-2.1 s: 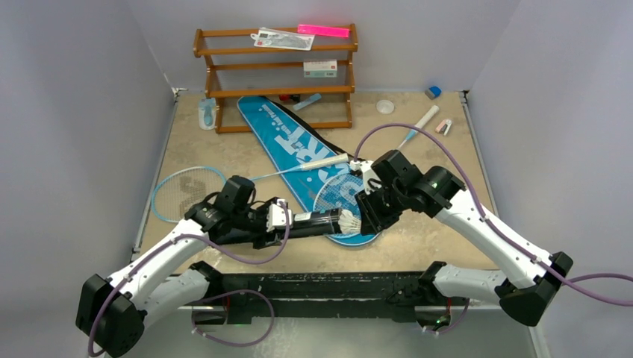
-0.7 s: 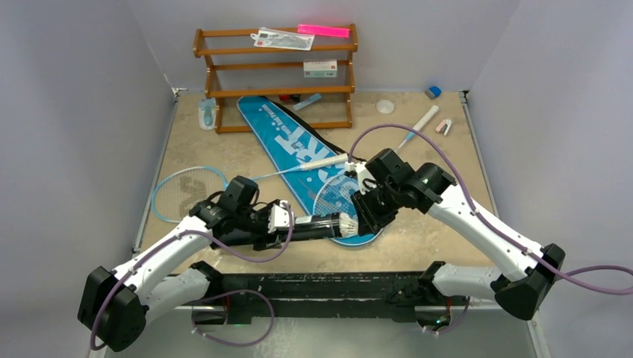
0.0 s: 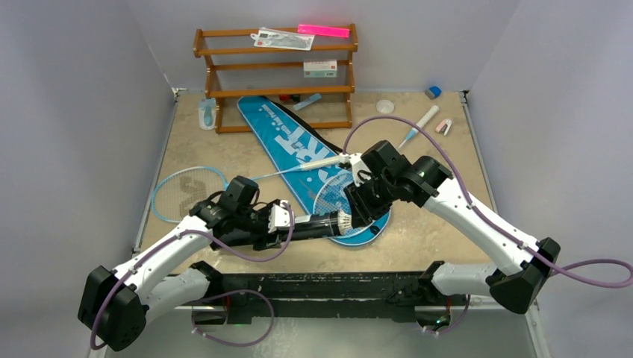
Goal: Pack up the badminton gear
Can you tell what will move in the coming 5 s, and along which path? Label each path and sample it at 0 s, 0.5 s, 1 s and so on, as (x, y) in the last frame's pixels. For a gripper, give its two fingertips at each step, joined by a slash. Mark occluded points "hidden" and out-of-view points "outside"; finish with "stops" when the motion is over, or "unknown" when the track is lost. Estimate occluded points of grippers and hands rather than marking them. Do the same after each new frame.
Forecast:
black shuttlecock tube: (279, 229) (281, 229) (280, 227) (281, 226) (285, 221) (292, 207) (296, 196) (296, 191) stops
white shuttlecock: (343, 222) (342, 220) (342, 217) (342, 217) (344, 211) (337, 183) (327, 161) (320, 154) stops
robot's left gripper: (282, 225)/(281, 246) (283, 225)/(283, 245) (285, 221)/(285, 243) (288, 220)/(287, 242) (290, 218)/(289, 241) (296, 201)/(298, 223) (300, 186)/(305, 206) stops
robot's right gripper: (353, 224)/(361, 218) (347, 219)/(354, 213) (345, 216)/(350, 211) (340, 218)/(349, 210) (348, 211)/(361, 199) (356, 191)/(369, 176) (347, 157)/(356, 144) (335, 140)/(338, 135) (325, 141)/(327, 138) (317, 146)/(321, 140) (317, 147)/(324, 137)

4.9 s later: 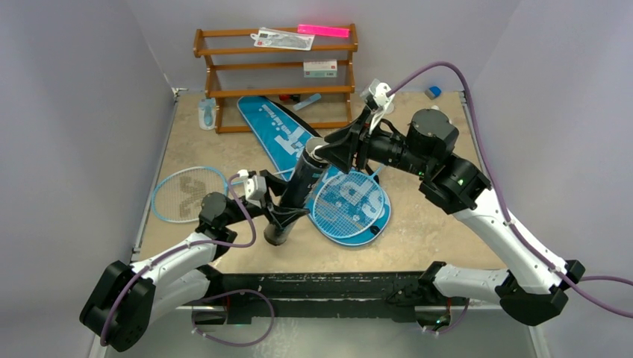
white shuttlecock: (318, 151) (320, 154) (320, 156) hidden (311, 161) (300, 152) (300, 148) (304, 146) stops
robot's left gripper: (304, 188)/(309, 208) (305, 190)/(309, 211) (305, 192)/(309, 213) (305, 194)/(309, 215) (298, 199)/(304, 218) (290, 191)/(299, 210) (290, 191)/(299, 208) stops
robot's right gripper: (317, 148)/(325, 137) (319, 140)/(321, 138) (318, 144)/(319, 142) (316, 155)/(321, 149) (340, 131)/(355, 121) (362, 124)/(374, 125) (376, 112)/(388, 113) (372, 107)/(385, 104) (372, 109)/(380, 106) (375, 110)/(379, 109) (378, 120)/(378, 120)

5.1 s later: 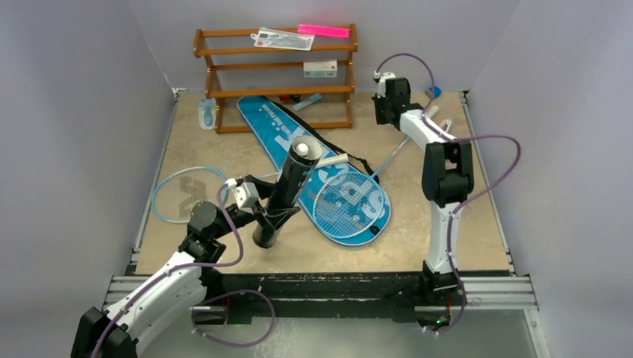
black shuttlecock tube: (287, 190) (292, 198) (294, 191) (297, 183) (304, 174) (302, 177) (298, 179) (293, 182) (288, 181) stops
white shuttlecock: (305, 148) (311, 161) (309, 154) (309, 145) (317, 133) (314, 138) (303, 139) (292, 141) (281, 146) (279, 154) (276, 155)
round translucent tube lid: hidden (360, 121) (365, 130) (370, 139) (364, 143) (341, 140) (325, 145) (311, 150) (305, 152) (305, 153) (309, 143)
robot's left gripper: (289, 186)/(299, 206) (294, 194)/(302, 214) (298, 192)/(305, 214) (301, 177)/(310, 197) (307, 170)/(316, 187) (306, 173)/(315, 192) (299, 168)/(311, 193) (299, 165)/(312, 189) (298, 163)/(311, 186) (298, 164)/(308, 185) (292, 159)/(308, 186)
robot's right gripper: (379, 117)/(379, 117) (357, 123)/(357, 123) (369, 133)/(369, 133) (366, 146)/(366, 146) (364, 149)/(364, 149) (331, 147)/(331, 147) (314, 152)/(314, 152) (307, 152)/(307, 152) (300, 157)/(300, 157) (303, 157)/(303, 157) (309, 148)/(309, 148)

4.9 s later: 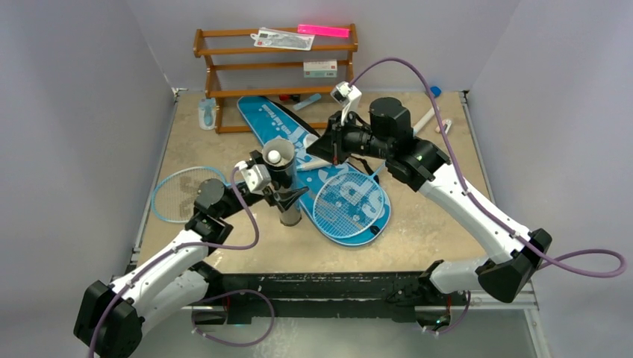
round translucent tube lid: (311, 143) (296, 142) (281, 140) (270, 141) (268, 141) (267, 145) stops
robot's left gripper: (293, 159)/(308, 186) (285, 164)/(302, 191) (279, 165)/(298, 191) (268, 162)/(291, 187) (261, 167)/(284, 194) (263, 167)/(286, 193) (252, 163)/(278, 187) (223, 162)/(253, 174) (228, 150)/(256, 155) (232, 143)/(260, 145) (231, 135)/(256, 136)
robot's right gripper: (308, 148)/(308, 148) (313, 128)/(313, 128) (285, 141)/(285, 141) (268, 150)/(268, 150) (267, 150)/(267, 150) (265, 153)/(268, 145) (268, 152)/(273, 140) (263, 150)/(279, 123) (265, 146)/(285, 119) (287, 156)/(308, 125) (285, 184)/(301, 153)

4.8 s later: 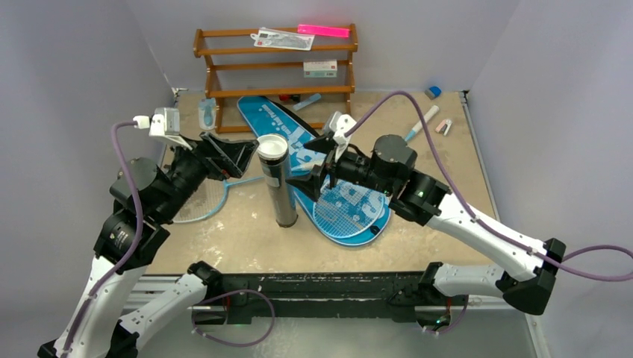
robot's left gripper: (231, 138)/(257, 139) (233, 136)/(259, 136) (236, 136)/(262, 136) (235, 135)/(262, 137) (236, 137)/(263, 139) (239, 141)/(265, 144) (240, 143)/(266, 146) (242, 142)/(267, 145) (242, 144)/(267, 148) stops
robot's right gripper: (286, 177)/(303, 145) (279, 186)/(294, 156) (271, 185)/(286, 157) (267, 179)/(279, 157) (267, 178)/(278, 158) (267, 180)/(278, 159) (267, 180)/(277, 160) (265, 182)/(278, 156) (264, 182)/(278, 153) (268, 172)/(283, 140) (267, 167)/(280, 143)

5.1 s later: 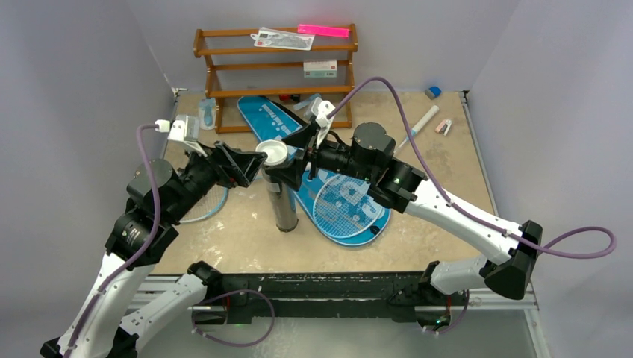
robot's left gripper: (242, 149)/(266, 153) (243, 149)/(266, 153) (244, 150)/(266, 153) (244, 150)/(266, 153) (244, 152)/(266, 155) (247, 153)/(268, 156) (248, 153)/(268, 156) (248, 153)/(268, 156) (248, 153)/(268, 156) (253, 157)/(267, 159) (248, 153)/(270, 155)
robot's right gripper: (266, 169)/(280, 141) (267, 165)/(278, 144) (265, 171)/(280, 143) (275, 156)/(292, 130) (270, 157)/(287, 135) (271, 157)/(287, 136) (268, 148)/(287, 126) (272, 151)/(289, 133) (272, 142)/(290, 122) (268, 146)/(287, 126) (268, 139)/(289, 117)

